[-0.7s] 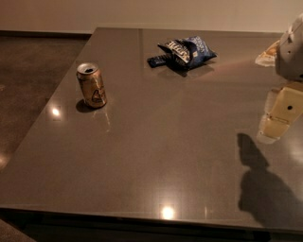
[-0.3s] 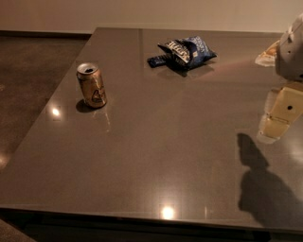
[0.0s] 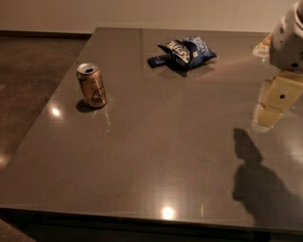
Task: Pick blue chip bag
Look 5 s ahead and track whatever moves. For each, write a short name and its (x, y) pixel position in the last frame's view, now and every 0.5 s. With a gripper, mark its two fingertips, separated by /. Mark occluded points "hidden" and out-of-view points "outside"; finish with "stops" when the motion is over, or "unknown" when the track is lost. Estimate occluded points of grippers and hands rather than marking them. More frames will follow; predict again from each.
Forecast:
robot gripper: (259, 129)/(254, 52) (243, 102)/(252, 35) (228, 80)/(251, 30) (215, 67)/(248, 31) (205, 64)/(241, 33) (200, 66)/(235, 36) (195, 67)/(230, 38) (190, 68)/(224, 40) (185, 66)/(220, 41) (180, 66)/(214, 42) (177, 67)/(210, 45)

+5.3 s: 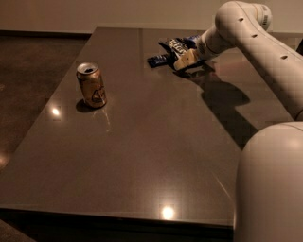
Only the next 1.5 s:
blue chip bag: (187, 52) (184, 49) (180, 49) (177, 49)
robot gripper: (175, 68)/(207, 46) (181, 65)/(200, 52) (184, 58)/(194, 51) (186, 52)/(190, 48)

